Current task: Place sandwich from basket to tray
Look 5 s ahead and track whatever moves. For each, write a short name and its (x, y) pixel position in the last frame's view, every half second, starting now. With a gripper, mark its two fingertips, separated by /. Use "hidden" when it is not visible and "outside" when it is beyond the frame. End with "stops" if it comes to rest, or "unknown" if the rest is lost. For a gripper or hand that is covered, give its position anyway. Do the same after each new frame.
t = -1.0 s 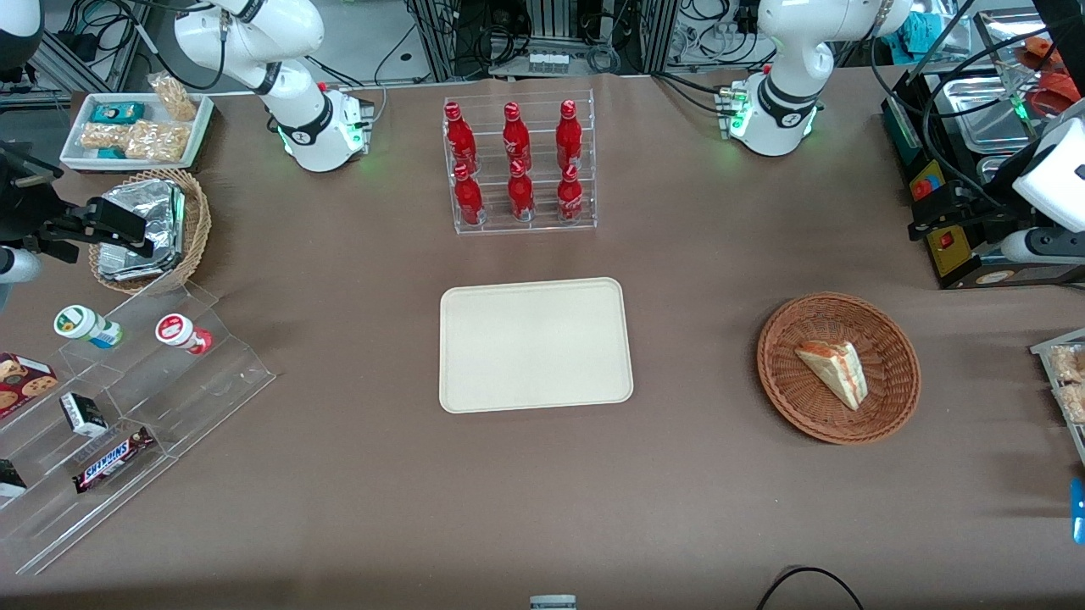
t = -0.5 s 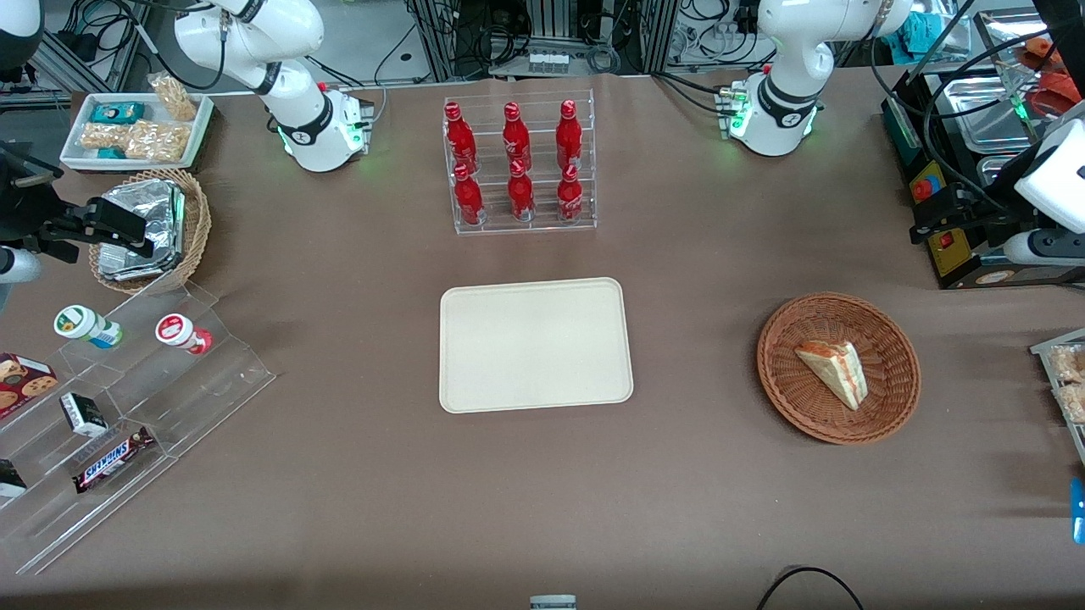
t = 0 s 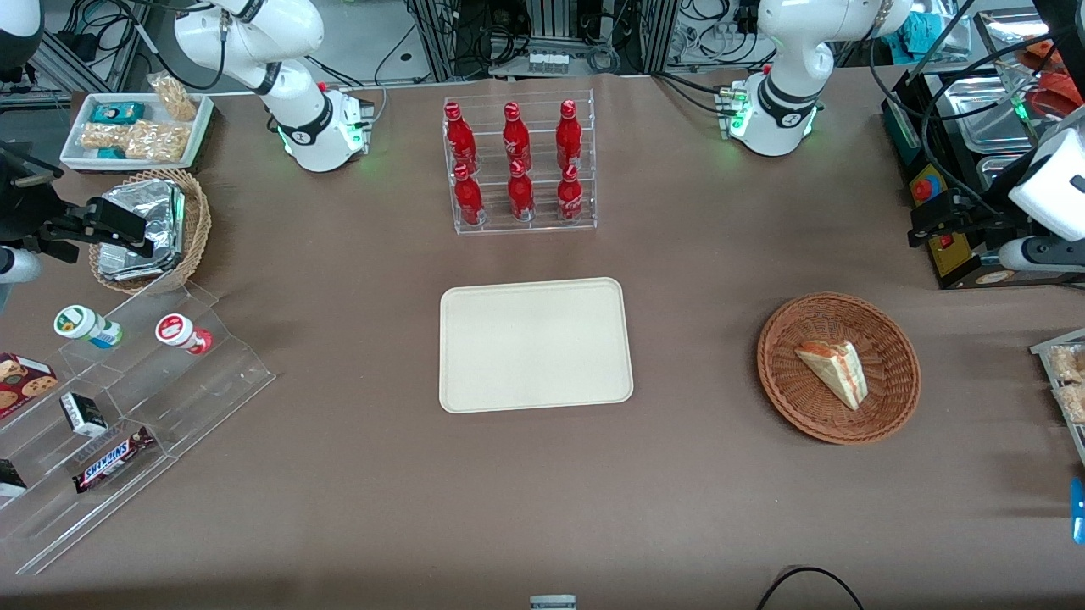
triangular sandwich: (836, 371) (836, 371) (836, 371) (836, 371) (836, 371) (815, 360) (728, 352) (614, 348) (532, 346) stops
gripper: (913, 240)/(983, 242) (880, 254)/(942, 252) (834, 330)/(885, 326) (834, 367)/(868, 338) (821, 373)/(845, 344) (830, 346)/(841, 337) (708, 335)/(715, 333) (576, 339)/(583, 338) (530, 325)/(537, 324) (525, 326)/(539, 324) (516, 307)/(564, 296)

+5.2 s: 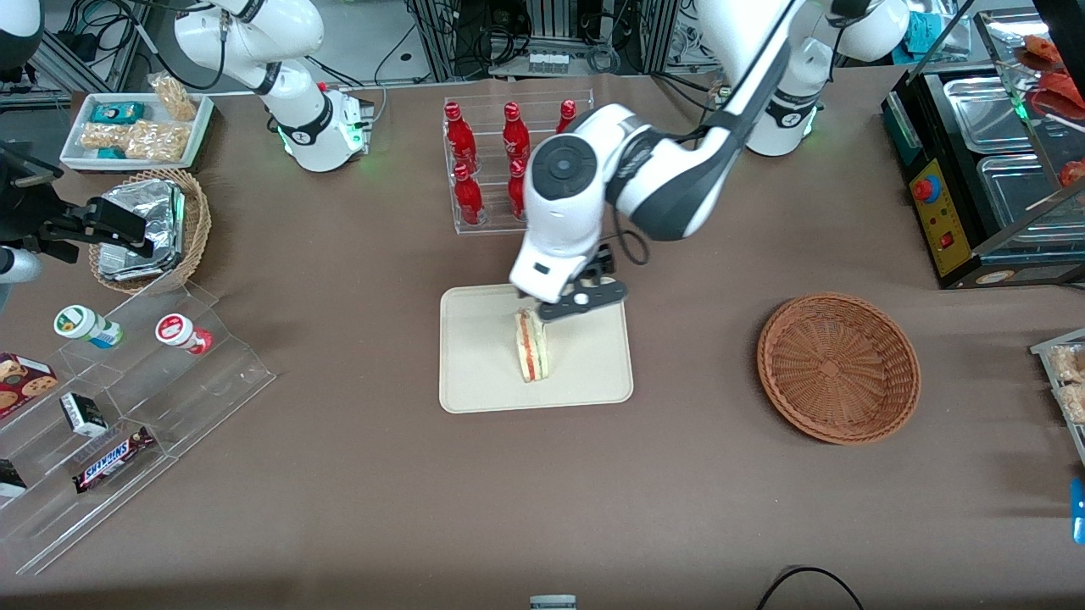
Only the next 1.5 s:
gripper: (540, 298)/(591, 283) (629, 317)/(679, 296) (729, 298)/(784, 284) (817, 254)/(878, 250)

